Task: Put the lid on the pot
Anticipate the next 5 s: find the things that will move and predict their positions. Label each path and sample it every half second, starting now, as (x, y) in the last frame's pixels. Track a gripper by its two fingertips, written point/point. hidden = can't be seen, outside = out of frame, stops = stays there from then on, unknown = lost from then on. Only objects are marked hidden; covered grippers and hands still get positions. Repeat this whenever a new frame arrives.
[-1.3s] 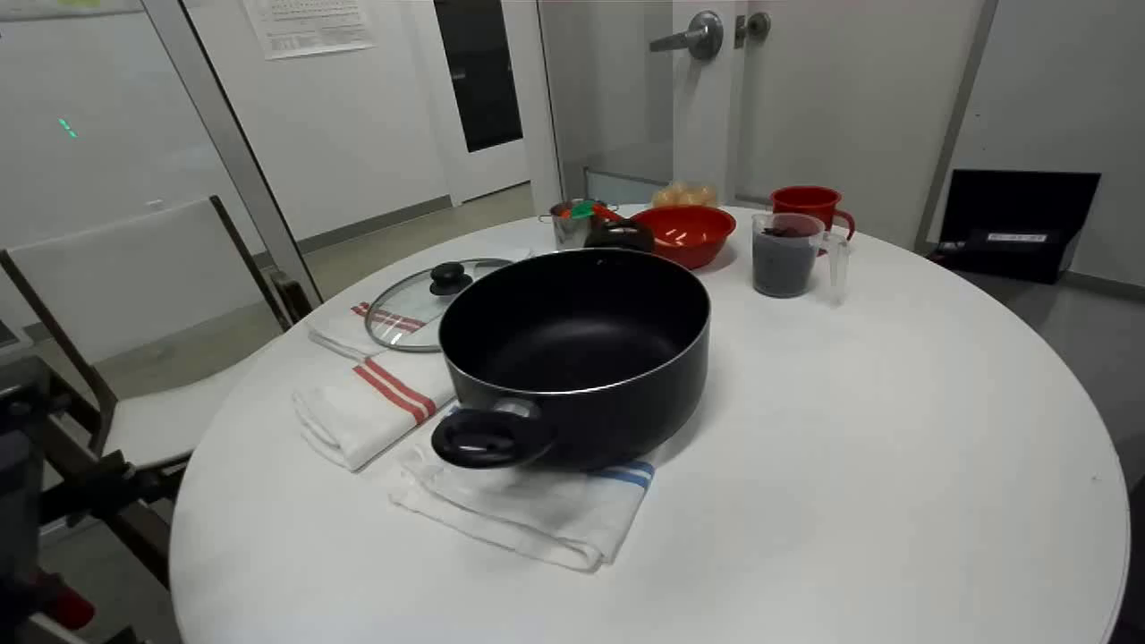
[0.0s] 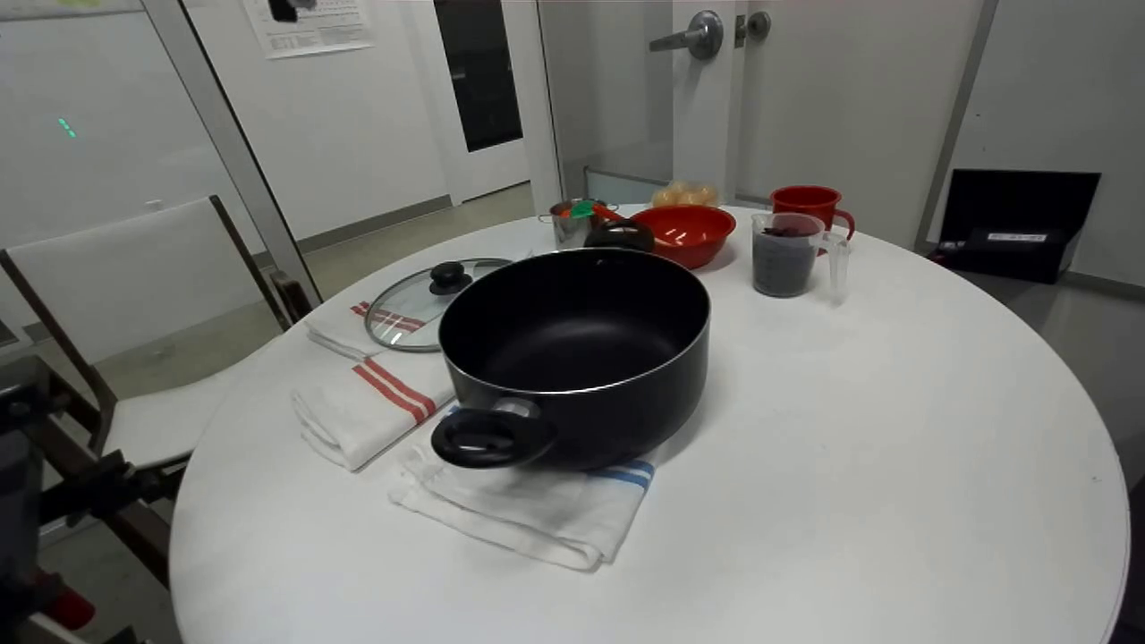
glass lid with black knob: (447, 304) (447, 304) (447, 304) (447, 304) (447, 304) (447, 304) (446, 295) (443, 243) (454, 204) (488, 217) (529, 248)
gripper: (308, 7)/(292, 23) (401, 164)/(378, 162) (430, 238)/(406, 229) (446, 264)/(422, 252) (454, 279)/(431, 266) (454, 287)/(438, 276) (451, 280)/(439, 271) (445, 224)/(433, 216) (449, 172)/(439, 167) (491, 178)/(485, 172) (527, 211)/(526, 200)

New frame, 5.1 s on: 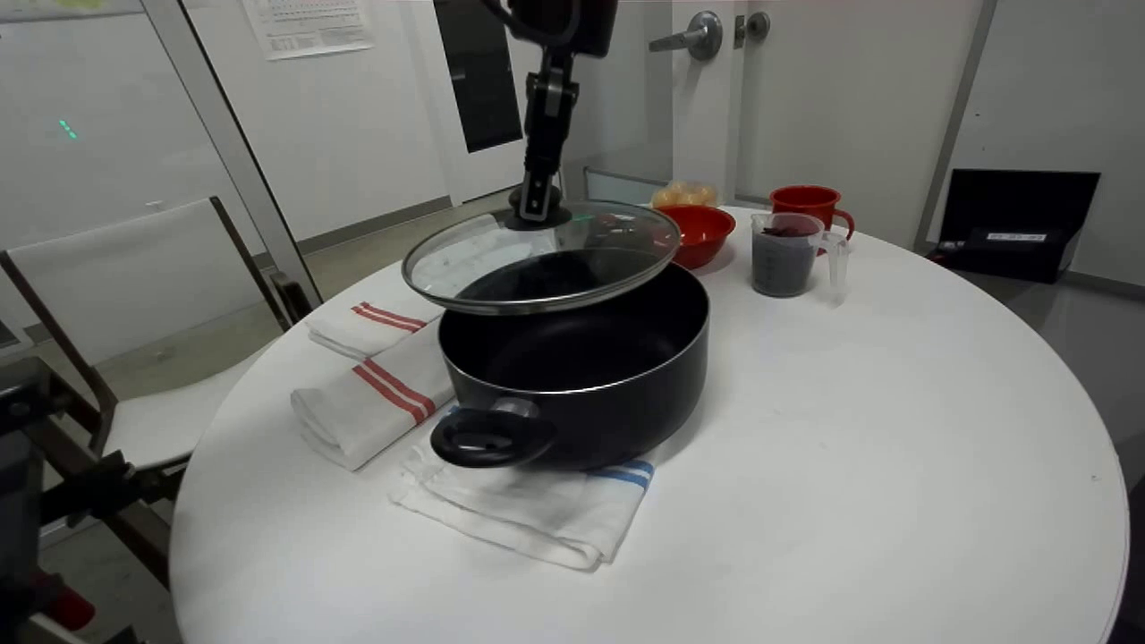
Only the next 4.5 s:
glass lid with black knob: (540, 256) (552, 294) (560, 308) (564, 314) (565, 320) (571, 318) (571, 318) (574, 313) stops
gripper: (533, 220)/(534, 207) (543, 259)/(546, 243) (551, 273)/(554, 255) (554, 278)/(558, 259) (556, 285)/(559, 266) (560, 283)/(564, 264) (560, 283)/(564, 264) (563, 280)/(565, 261) (569, 273)/(570, 255) (569, 273)/(570, 251)

